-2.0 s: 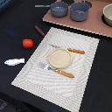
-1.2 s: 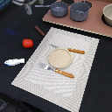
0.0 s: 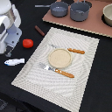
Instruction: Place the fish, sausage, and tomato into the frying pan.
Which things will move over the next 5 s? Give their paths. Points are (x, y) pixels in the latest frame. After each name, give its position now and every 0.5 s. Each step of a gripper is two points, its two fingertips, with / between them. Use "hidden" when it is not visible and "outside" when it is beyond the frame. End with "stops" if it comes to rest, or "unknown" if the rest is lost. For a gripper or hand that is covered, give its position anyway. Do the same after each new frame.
white and blue toy fish: (15, 62) (15, 62) (15, 62) (15, 62) (15, 62) (15, 62) (17, 51) (21, 40) hidden hidden hidden
gripper: (9, 52)/(16, 39) (9, 59)/(13, 47) (12, 64)/(15, 52) (13, 68)/(17, 55) (13, 66)/(16, 57) (14, 64)/(15, 59) (15, 54)/(16, 49) (27, 28)/(27, 24) outside outside outside

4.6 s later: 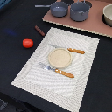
white and blue toy fish: hidden hidden hidden (60, 6) (62, 10) stops
gripper: outside outside (62, 1)/outside (62, 3)/(61, 1) outside outside (57, 5)/outside (48, 18)/(46, 9) (37, 29)/(39, 18) (27, 39)/(31, 28) (26, 44)/(30, 33)

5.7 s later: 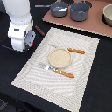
red tomato: (28, 43) hidden (30, 42) (33, 33) (36, 24) hidden hidden (61, 0) (62, 4) (61, 5) (60, 6)
gripper: (24, 49)/(29, 38) (26, 47)/(31, 37) (28, 45)/(31, 39) (31, 37)/(34, 31) (39, 13)/(41, 8) outside outside outside (63, 5)/(63, 0) (66, 1)/outside outside

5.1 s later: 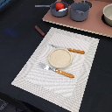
brown sausage: (40, 31) (40, 31) (40, 31) (40, 31) (40, 31) (40, 31) (39, 31) (39, 31) (39, 30) (39, 22) (42, 10)
gripper: outside outside (54, 9)/(59, 2) (46, 17)/(56, 12) (39, 26)/(50, 22) (33, 29)/(44, 25) (31, 32)/(42, 28) (33, 32)/(42, 29) (37, 31)/(40, 30) (37, 25)/(39, 24) (39, 10)/(42, 9)

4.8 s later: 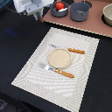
brown sausage: (39, 17) (44, 4) hidden hidden (62, 0) (63, 1) (62, 1) (61, 3) (61, 5) (60, 7) (60, 8)
gripper: (37, 17)/(40, 16) outside outside outside outside outside (62, 0)/outside (62, 2)/(61, 0) (61, 4)/(60, 2) (63, 2)/outside outside

